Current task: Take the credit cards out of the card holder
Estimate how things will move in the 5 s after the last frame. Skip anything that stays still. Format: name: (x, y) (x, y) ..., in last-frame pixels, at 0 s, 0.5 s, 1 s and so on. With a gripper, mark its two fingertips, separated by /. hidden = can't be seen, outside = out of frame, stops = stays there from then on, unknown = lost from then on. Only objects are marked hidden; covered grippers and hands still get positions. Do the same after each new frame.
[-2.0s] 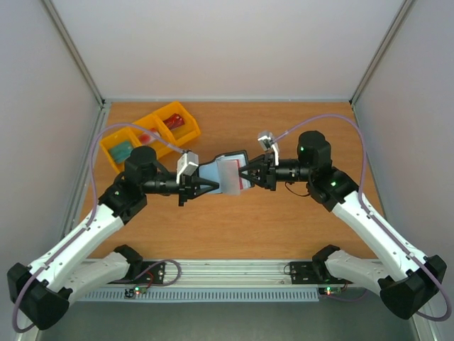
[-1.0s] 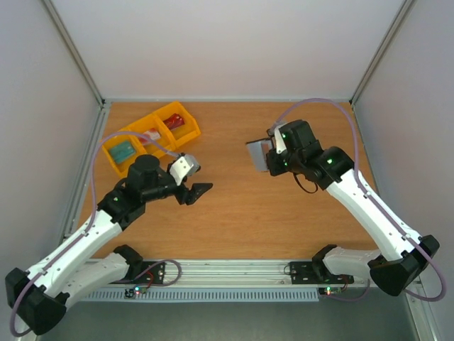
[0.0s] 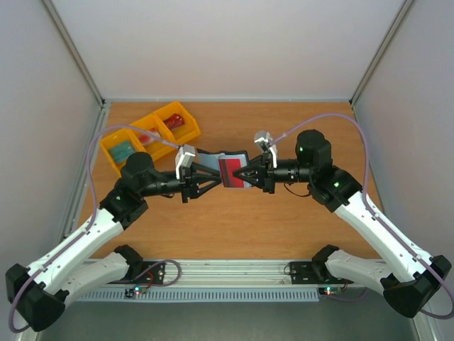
black card holder with blue sleeves: (224, 169) (221, 175) (221, 179) (223, 181) stops
red credit card: (231, 173) (229, 179) (229, 183) stops
robot's left gripper: (219, 173)/(220, 179) (223, 181)/(223, 182) (222, 186)/(222, 186) (221, 188)/(221, 188) (220, 187)/(220, 190) (221, 185)/(221, 190) (223, 188)/(223, 188) (221, 186)/(221, 186) (217, 186)/(217, 186) (220, 186)/(220, 189) (223, 190)/(223, 191)
robot's right gripper: (233, 175)/(234, 172) (231, 180)/(231, 177) (234, 189)/(233, 181) (237, 187)/(237, 184) stops

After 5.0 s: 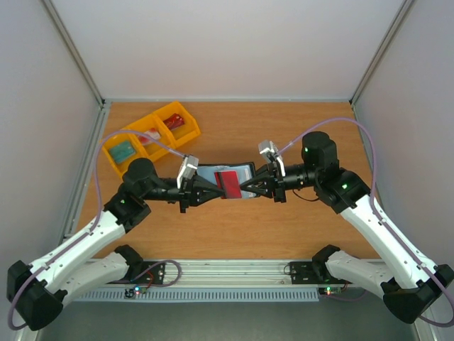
black card holder with blue sleeves: (226, 180) (242, 164) (250, 157) (248, 158) (247, 158) (246, 158) (245, 158) (245, 160) (245, 163) (236, 168) (225, 173)
red credit card: (228, 185) (214, 170) hidden hidden hidden hidden hidden (174, 121) stops
robot's left gripper: (223, 190)/(223, 191) (209, 178)/(209, 179) (189, 119)/(189, 119) (176, 113)/(176, 113) (172, 117)/(172, 117) (168, 119)/(168, 119) (167, 114)/(173, 128) (169, 109)/(180, 126) (180, 119)/(191, 141) (214, 170)/(217, 191) (214, 173)/(214, 175)
robot's right gripper: (241, 188)/(241, 185) (252, 171)/(252, 169) (258, 164)/(259, 162) (256, 165)/(257, 163) (255, 164)/(256, 162) (255, 164)/(256, 162) (255, 165)/(256, 163) (255, 166)/(256, 164) (257, 170)/(257, 168) (254, 175)/(253, 173) (240, 178)/(239, 175)

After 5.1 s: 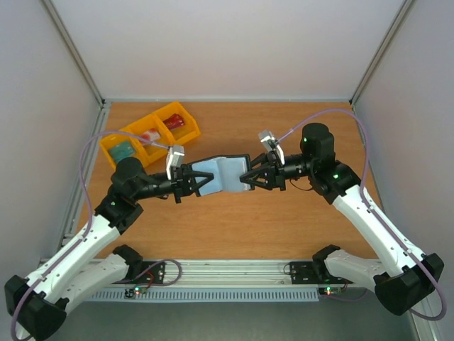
black card holder with blue sleeves: (222, 174) (221, 174) (220, 173) (219, 173) (218, 173) (221, 168) (226, 157) (225, 158) (225, 164) (229, 161) (223, 166)
white patterned credit card: hidden hidden hidden (226, 174) (226, 175) (228, 170) (231, 161) (231, 162) (233, 168) (235, 165) (230, 170)
robot's left gripper: (212, 174)/(212, 175) (211, 174)/(212, 175) (212, 175)/(212, 176) (211, 173)/(212, 174) (211, 171)/(211, 172) (204, 163)/(214, 185) (209, 157)/(225, 178) (206, 154)/(224, 172) (193, 154)/(209, 166) (208, 177)/(210, 198) (220, 179)/(221, 186)
robot's right gripper: (241, 182)/(239, 172) (243, 176)/(243, 172) (238, 172)/(239, 165) (228, 178)/(228, 171) (226, 178)/(226, 175) (235, 168)/(236, 166) (232, 162)/(234, 160) (225, 164)/(226, 162) (233, 172)/(234, 169) (239, 163)/(240, 161) (231, 175)/(231, 172)

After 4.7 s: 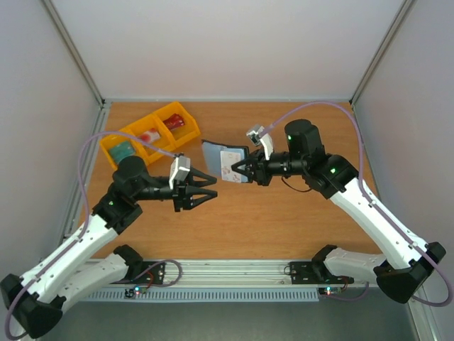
black card holder with blue sleeves: (226, 162) (221, 170) (231, 179) (231, 175) (229, 167) (230, 168) (227, 172) (225, 176) stops
white patterned credit card: (231, 166) (229, 174) (230, 186) (231, 181) (235, 172) (234, 174) (234, 177) (232, 180) (230, 181) stops
robot's left gripper: (216, 180)/(217, 193) (222, 182)/(223, 191) (218, 176)/(220, 184) (219, 178)/(221, 187) (218, 179)/(219, 191) (222, 172)/(224, 179) (227, 180)/(228, 181) (226, 184)/(226, 184) (223, 184)/(223, 185) stops
robot's right gripper: (233, 168)/(233, 166) (230, 177)/(230, 174) (233, 189)/(233, 186) (234, 182)/(234, 179) (238, 172)/(238, 170) (236, 176)/(236, 174) (235, 178)/(235, 175) (237, 183)/(237, 178) (238, 183)/(238, 181) stops

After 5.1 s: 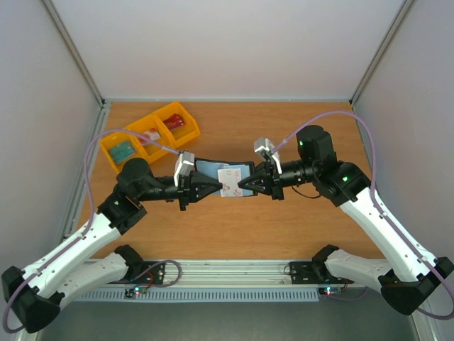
black card holder with blue sleeves: (226, 178) (228, 175) (240, 166) (242, 162) (242, 157) (242, 150) (242, 151) (242, 153) stops
white patterned credit card: (230, 183) (226, 179) (214, 169) (174, 140) (138, 119) (137, 109) (146, 112) (149, 122) (150, 128) (150, 126) (148, 134)
robot's left gripper: (221, 183)/(221, 184) (216, 180)/(216, 180) (206, 172)/(206, 173) (171, 146)/(171, 146) (127, 114)/(127, 114) (133, 111)/(134, 111) (147, 123)/(147, 123) (144, 124)/(144, 124) (146, 127)/(147, 128) (146, 125)/(147, 125) (146, 133)/(146, 133)
robot's right gripper: (239, 185)/(239, 182) (243, 183)/(243, 181) (251, 175)/(251, 173) (251, 170)/(252, 168) (251, 168)/(252, 166) (250, 158)/(251, 156) (250, 159)/(251, 157) (250, 161)/(251, 159) stops

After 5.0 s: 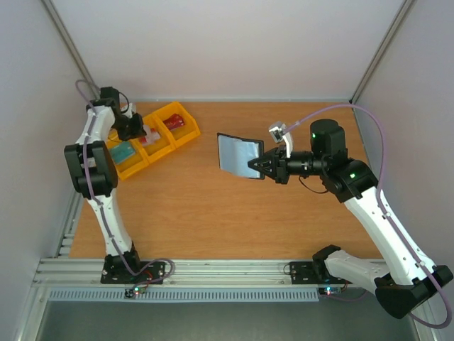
black card holder with blue sleeves: (240, 156) (241, 156) (242, 155) (242, 154) (242, 153) (242, 155) (242, 156) (242, 156) (242, 156) (242, 156) (242, 165)
robot's left gripper: (146, 134)/(146, 134) (149, 139)/(149, 139) (150, 135)/(150, 135) (150, 132)/(150, 132) (147, 127)/(147, 126) (145, 126)/(145, 126) (155, 124)/(155, 124) (147, 127)/(147, 127) (145, 127)/(145, 128) (144, 129)/(144, 129) (143, 112)/(143, 112)

